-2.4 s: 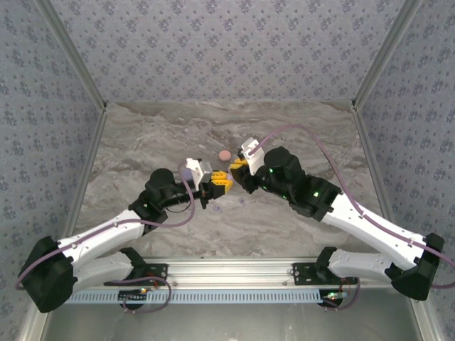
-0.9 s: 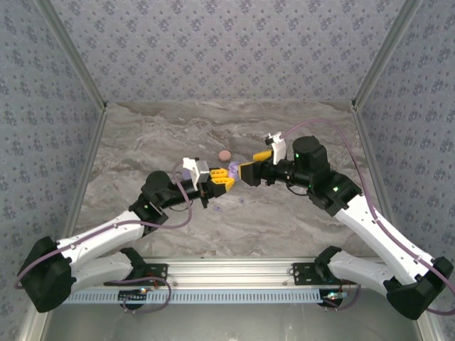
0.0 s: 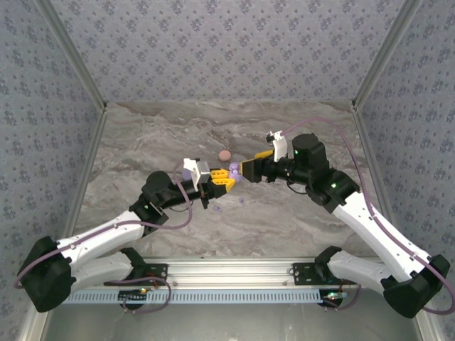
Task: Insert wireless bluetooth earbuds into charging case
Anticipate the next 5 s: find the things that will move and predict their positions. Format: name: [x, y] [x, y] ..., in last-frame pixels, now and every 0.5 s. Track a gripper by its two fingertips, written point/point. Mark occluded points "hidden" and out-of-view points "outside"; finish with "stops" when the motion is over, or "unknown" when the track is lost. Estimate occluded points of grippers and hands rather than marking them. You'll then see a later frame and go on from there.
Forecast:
purple earbud charging case: [235, 172] [236, 172] [236, 172] [237, 174] [227, 167] [216, 162] hidden hidden [204, 161] [204, 161] hidden
robot's left gripper: [233, 174]/[234, 177] [233, 174]/[234, 177] [233, 175]/[234, 178] [233, 176]/[234, 179] [230, 171]/[231, 173] [212, 166]/[214, 166] [205, 158]/[208, 158] [203, 160]/[208, 159] [192, 153]/[204, 151] [150, 161]/[168, 154] [134, 175]/[151, 163]
robot's right gripper: [241, 163]/[257, 155] [242, 162]/[259, 154] [232, 170]/[244, 162] [234, 178]/[242, 164] [253, 172]/[274, 165] [270, 176]/[294, 177] [270, 177]/[294, 179] [270, 179]/[294, 180] [261, 184]/[284, 183] [213, 180]/[234, 168] [184, 178]/[202, 164]

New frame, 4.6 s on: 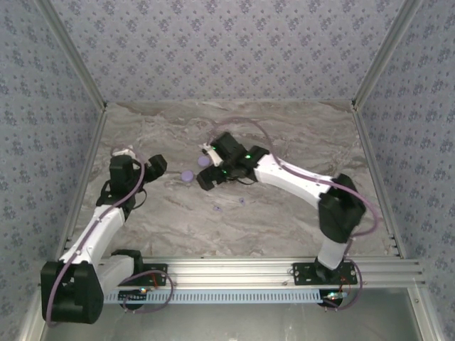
purple earbud charging case: [187, 175] hidden hidden hidden hidden hidden hidden hidden [216, 158] [216, 160] [218, 166]
robot's left gripper: [143, 166]/[160, 157] [134, 175]/[150, 163] [133, 177]/[150, 165] [132, 179]/[150, 167] [132, 179]/[150, 167] [148, 168]/[160, 160] [187, 154]/[195, 156] [207, 157]/[213, 161] [216, 159]/[218, 161] [215, 156]/[216, 158] [216, 168]/[218, 171]
robot's right gripper: [204, 179]/[224, 166] [184, 179]/[201, 164] [180, 181]/[193, 169] [183, 183]/[194, 171] [183, 180]/[190, 172] [198, 169]/[205, 160] [213, 167]/[220, 156] [215, 164]/[223, 151] [215, 165]/[223, 152] [221, 173]/[239, 146] [229, 172]/[246, 152]

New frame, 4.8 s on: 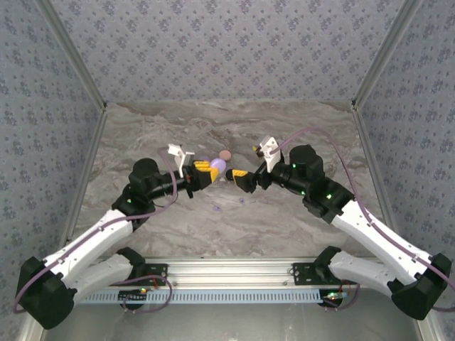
purple earbud charging case: [218, 166] [218, 168] [218, 167] [213, 166] [204, 166] [187, 169] [182, 171] [182, 172] [191, 169] [207, 169] [217, 170]
robot's left gripper: [215, 165]/[217, 168] [215, 167]/[217, 170] [215, 167]/[218, 170] [216, 167]/[218, 170] [203, 167]/[206, 170] [184, 171]/[187, 175] [181, 174]/[184, 178] [181, 174]/[184, 178] [186, 172]/[189, 175] [206, 170]/[209, 174] [218, 171]/[220, 175]
robot's right gripper: [234, 169]/[254, 148] [224, 171]/[240, 153] [226, 163]/[243, 146] [229, 158]/[246, 143] [245, 182]/[259, 177] [215, 202]/[225, 196] [213, 209]/[221, 202] [215, 209]/[220, 204] [225, 192]/[231, 189] [235, 160]/[241, 157] [217, 167]/[222, 164]

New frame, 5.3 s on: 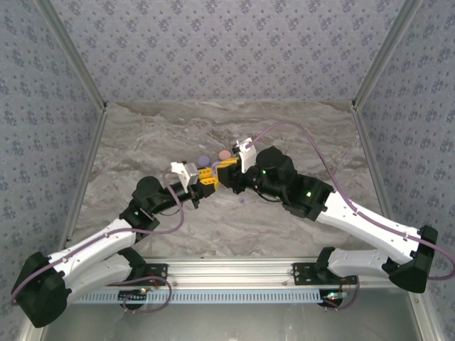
purple earbud charging case: [218, 170] [217, 169] [216, 168] hidden hidden hidden [216, 162] [215, 161] [214, 160] [211, 159] [210, 159]
robot's left gripper: [218, 171]/[220, 175] [217, 171]/[219, 175] [216, 170]/[219, 174] [216, 168]/[218, 172] [217, 167]/[219, 170] [216, 166]/[219, 169] [215, 163]/[218, 166] [215, 162]/[218, 165] [213, 162]/[216, 165] [209, 161]/[212, 164] [209, 161]/[212, 164]
robot's right gripper: [217, 166]/[222, 163] [215, 167]/[220, 164] [215, 159]/[220, 156] [212, 155]/[217, 152] [211, 157]/[216, 155] [211, 157]/[216, 154] [212, 160]/[217, 157] [221, 153]/[226, 150] [241, 153]/[247, 152] [262, 186]/[268, 186] [271, 188]/[278, 188]

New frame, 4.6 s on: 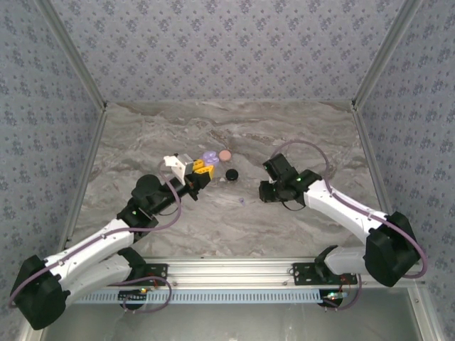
purple earbud charging case: [210, 159] [210, 159] [210, 160] [210, 160] [210, 160] [210, 161] [209, 161] [215, 161] [228, 164] [235, 167] [235, 168]
small purple earbud: [213, 162] [212, 162] [212, 163] [212, 163] [212, 163] [212, 163] [211, 163] [217, 163] [230, 167] hidden hidden
robot's left gripper: [209, 161]/[212, 164] [209, 161]/[212, 164] [208, 161]/[212, 164] [208, 162]/[211, 164] [208, 162]/[211, 164] [208, 162]/[211, 165] [207, 162]/[211, 165] [210, 163]/[213, 166] [228, 165]/[231, 168] [235, 169]/[237, 173] [236, 169]/[238, 173]
robot's right gripper: [264, 192]/[270, 192] [274, 187]/[282, 187] [279, 186]/[294, 185] [279, 189]/[290, 188] [276, 195]/[287, 194] [282, 189]/[291, 189] [283, 189]/[289, 189] [282, 178]/[286, 178] [256, 164]/[260, 162] [243, 162]/[246, 158] [240, 161]/[244, 158]

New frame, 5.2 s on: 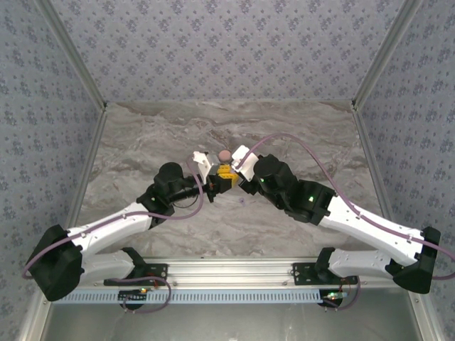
robot's right gripper: [240, 162]/[244, 158] [240, 163]/[243, 160] [240, 164]/[243, 160] [238, 165]/[241, 161] [235, 166]/[238, 162] [235, 165]/[238, 160] [231, 164]/[237, 155] [231, 156]/[243, 141] [249, 148]/[264, 138] [237, 164]/[249, 156] [233, 168]/[244, 161]

